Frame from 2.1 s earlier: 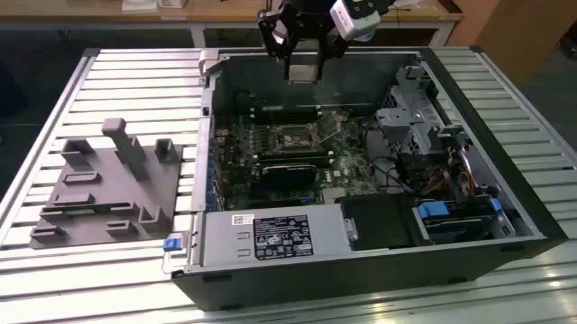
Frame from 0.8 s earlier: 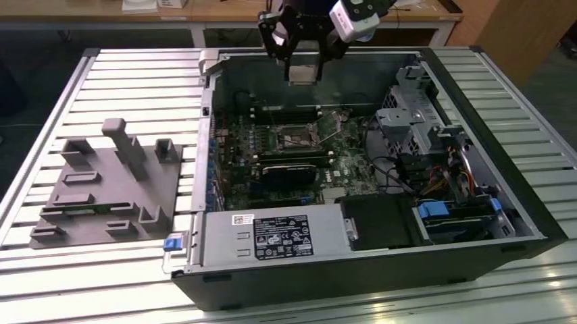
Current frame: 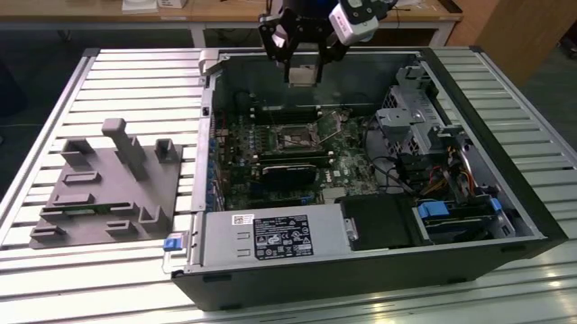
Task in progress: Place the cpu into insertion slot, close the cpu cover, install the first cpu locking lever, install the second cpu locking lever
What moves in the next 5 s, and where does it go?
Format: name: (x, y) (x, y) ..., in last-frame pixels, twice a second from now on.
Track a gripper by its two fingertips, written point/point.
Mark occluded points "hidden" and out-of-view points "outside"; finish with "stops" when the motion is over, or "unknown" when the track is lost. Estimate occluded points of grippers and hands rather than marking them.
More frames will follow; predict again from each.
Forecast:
silver square CPU: (302, 76) (302, 78) (302, 80) (301, 82) (301, 85) (301, 89) (300, 93) (300, 97) (300, 101) (300, 105) (299, 109)
gripper: (314, 87)/(288, 87) (314, 88)/(288, 88) (314, 89)/(288, 89) (313, 91)/(288, 91) (313, 94)/(288, 94) (312, 98)/(288, 98) (312, 101)/(287, 102) (311, 105)/(287, 105) (311, 109)/(287, 109) (310, 112)/(287, 113) (310, 116)/(287, 116)

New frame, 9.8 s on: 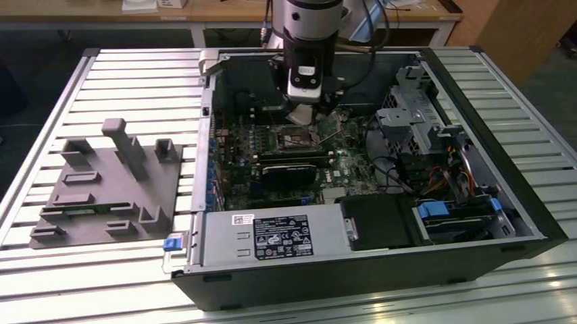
gripper: (313, 127)/(294, 117) (313, 128)/(295, 117) (313, 130)/(297, 117) (313, 131)/(298, 117) (313, 132)/(299, 118) (313, 133)/(300, 118) (312, 135)/(301, 119) (312, 136)/(303, 120) stops

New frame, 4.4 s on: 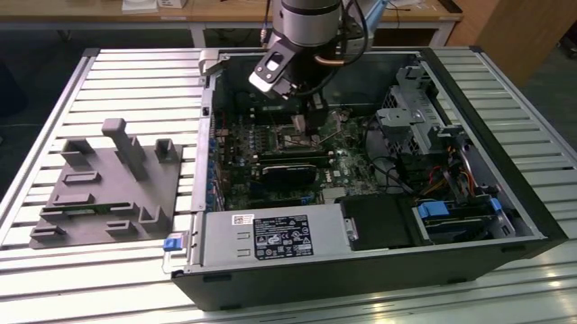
silver square CPU: (304, 122) (304, 123) (304, 124) (305, 125) (304, 126) (303, 127) (302, 128) (301, 129) stops
gripper: (310, 138)/(305, 121) (310, 139)/(306, 122) (311, 140)/(308, 123) (309, 142)/(306, 125) (307, 142)/(304, 125) (306, 142)/(302, 126) (304, 143)/(301, 127) (303, 144)/(299, 128) stops

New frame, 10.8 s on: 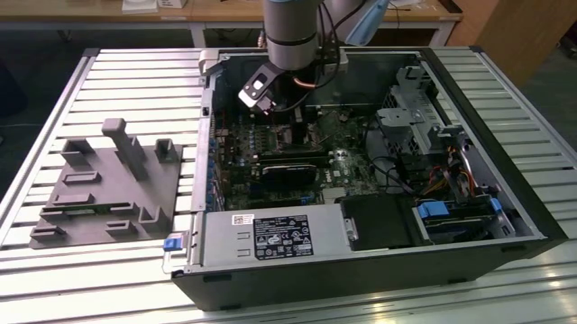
gripper: (298, 146)/(295, 128) (298, 143)/(295, 125) (298, 140)/(295, 122) (298, 140)/(295, 122) (298, 138)/(296, 125) (297, 134)/(296, 129) (297, 132)/(297, 132) (296, 132)/(296, 132) (291, 132)/(291, 132) (294, 132)/(294, 132) (300, 132)/(300, 132)

